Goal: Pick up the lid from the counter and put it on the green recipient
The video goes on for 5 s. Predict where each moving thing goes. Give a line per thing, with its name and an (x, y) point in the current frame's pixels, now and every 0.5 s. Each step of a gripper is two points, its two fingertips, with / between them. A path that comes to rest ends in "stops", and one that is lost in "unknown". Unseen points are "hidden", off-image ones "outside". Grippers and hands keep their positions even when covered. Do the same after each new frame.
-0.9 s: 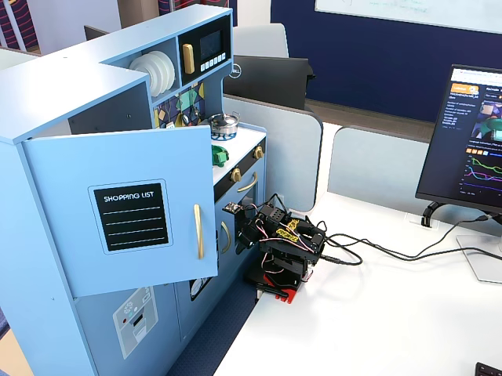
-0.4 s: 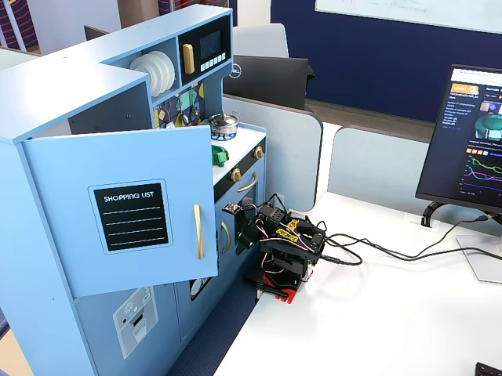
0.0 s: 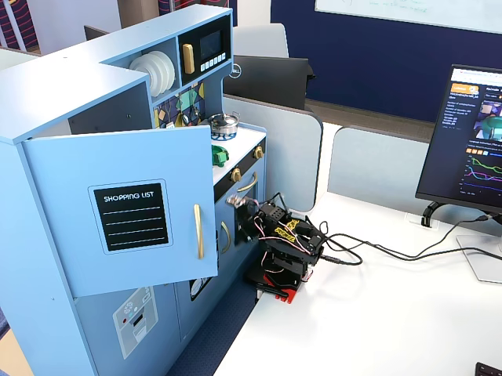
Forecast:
green lid: (213, 155) (213, 155) (213, 155) (213, 155) (213, 155) (213, 155) (213, 155) (213, 155) (211, 154) (203, 143) (183, 132)
black robot gripper: (235, 245)/(239, 242) (212, 173)/(229, 160) (213, 164)/(235, 150) (211, 155)/(234, 142) (209, 156)/(230, 144) (208, 158)/(228, 148) (207, 160)/(226, 151) (205, 160)/(223, 152) (203, 159)/(217, 152) (198, 148)/(209, 142) (186, 139)/(196, 134)

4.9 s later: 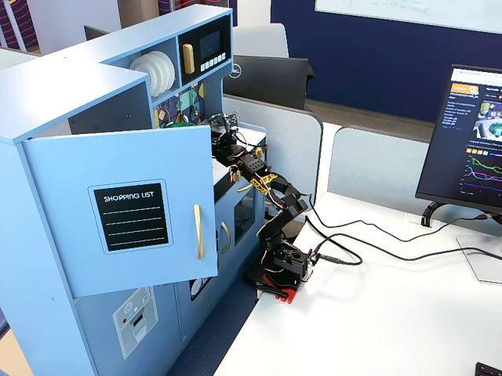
black robot gripper: (187, 138)/(196, 132) (185, 146)/(194, 140) (183, 153)/(193, 147) (183, 154)/(195, 147) (184, 154)/(198, 147) (189, 155)/(202, 147) (194, 156)/(206, 147) (209, 198)/(220, 190) (221, 228)/(230, 220) (227, 238)/(234, 232) (233, 248)/(238, 244)

